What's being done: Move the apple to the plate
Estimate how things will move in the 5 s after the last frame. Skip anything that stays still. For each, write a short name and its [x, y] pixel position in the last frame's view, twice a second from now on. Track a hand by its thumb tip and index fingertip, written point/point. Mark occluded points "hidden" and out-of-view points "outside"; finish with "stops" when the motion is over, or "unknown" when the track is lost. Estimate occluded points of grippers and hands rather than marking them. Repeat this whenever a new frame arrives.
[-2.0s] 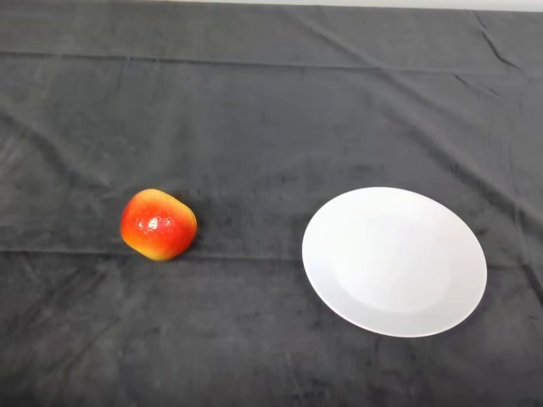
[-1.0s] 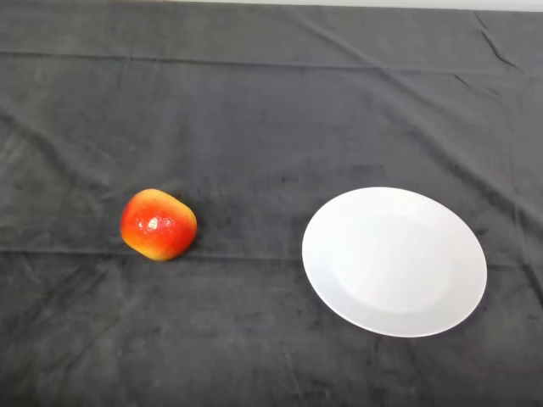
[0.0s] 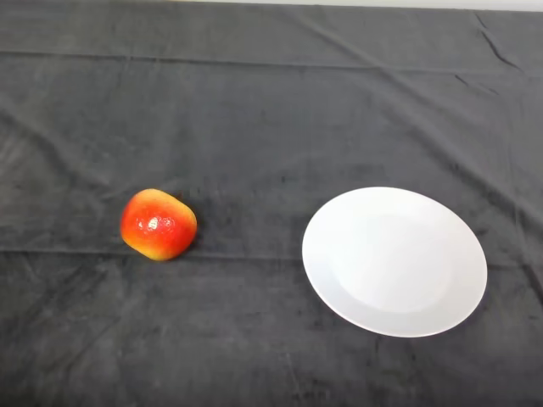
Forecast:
red and yellow apple: [159, 225] [159, 225] [159, 225] [159, 225] [159, 225] [159, 225] [180, 229] [205, 220] [232, 174] [306, 187] [370, 241]
black robot hand: outside outside outside [62, 225]/[0, 114] [130, 238]/[5, 111] [185, 265]/[99, 122] [218, 280]/[181, 153] [236, 263]/[238, 178] [259, 221]/[268, 132] [324, 237]/[352, 151] [372, 295]/[428, 219]

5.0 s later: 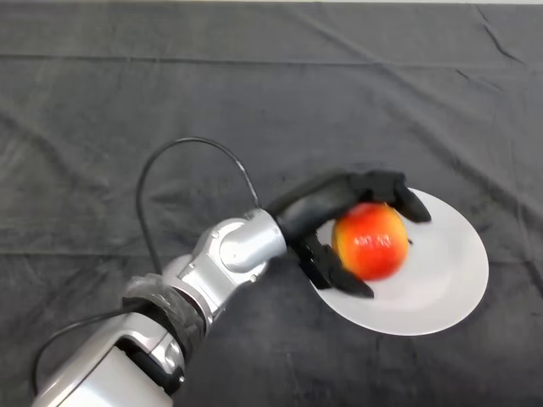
red and yellow apple: [370, 241] [383, 260] [353, 248] [361, 258] [372, 242] [378, 248] [363, 253] [361, 251] [372, 248] [360, 250] [371, 250]
black robot hand: [372, 295]/[428, 219] [378, 315]/[454, 208] [356, 323]/[434, 166] [337, 302]/[401, 142] [304, 266]/[344, 96] [249, 229]/[252, 51] [203, 242]/[172, 75] [155, 259]/[93, 113] [109, 229]/[6, 108] [42, 233]/[0, 119] outside

